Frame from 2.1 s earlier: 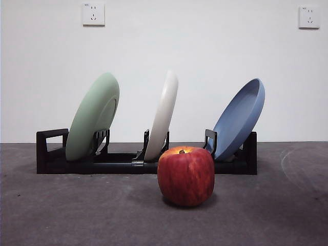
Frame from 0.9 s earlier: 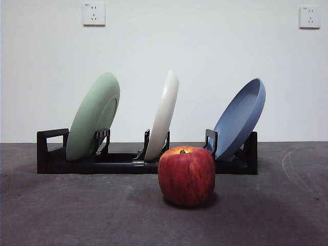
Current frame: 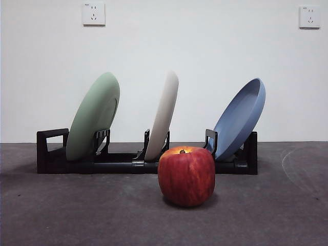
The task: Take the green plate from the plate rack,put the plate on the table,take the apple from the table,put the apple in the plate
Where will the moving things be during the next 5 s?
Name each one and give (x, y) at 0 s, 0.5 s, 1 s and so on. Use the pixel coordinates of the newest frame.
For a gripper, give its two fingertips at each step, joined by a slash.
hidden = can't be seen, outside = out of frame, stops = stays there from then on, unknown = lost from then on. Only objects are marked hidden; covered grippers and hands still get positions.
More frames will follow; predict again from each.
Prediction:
green plate: (93, 116) (93, 116) (93, 116) (93, 116) (93, 116) (93, 81) (94, 2) hidden hidden (22, 73) (36, 165)
left gripper: outside outside outside (88, 60)/(124, 44) (96, 84)/(122, 79) (103, 81)/(115, 79) outside outside outside (25, 42)/(32, 45) (58, 158)/(65, 162)

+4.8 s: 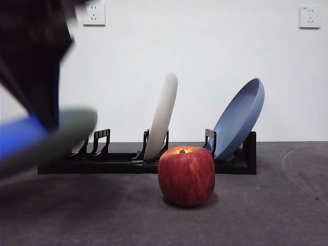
green plate: (30, 143) (44, 190) (45, 195) (51, 197) stops
red apple: (186, 176) (186, 176) (186, 176) (186, 176) (186, 176) (186, 176) (186, 176) (186, 176) (182, 177) (183, 178) (139, 71)
left gripper: (46, 127)/(53, 130) (73, 194)/(81, 199) (75, 203)/(84, 209) (73, 177)/(92, 185) (35, 69)/(62, 74) outside outside outside outside outside outside
right gripper: outside outside outside outside outside outside (178, 48)/(224, 72) (179, 117)/(225, 122) (152, 164)/(205, 161) (161, 179)/(204, 171) (117, 63)/(162, 77)

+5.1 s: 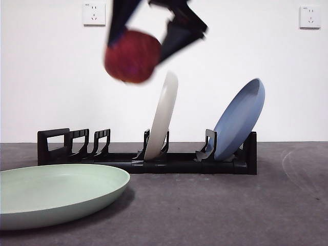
red apple: (133, 56) (62, 93) (51, 149) (46, 172) (45, 174) (40, 175) (36, 175) stops
right gripper: (110, 47)/(156, 64) (34, 83)/(93, 99) (22, 144)/(80, 150) (17, 170)/(76, 172) (15, 174)/(76, 174) (13, 162)/(84, 167) (29, 101)/(100, 120) (56, 15)/(121, 42) outside outside outside

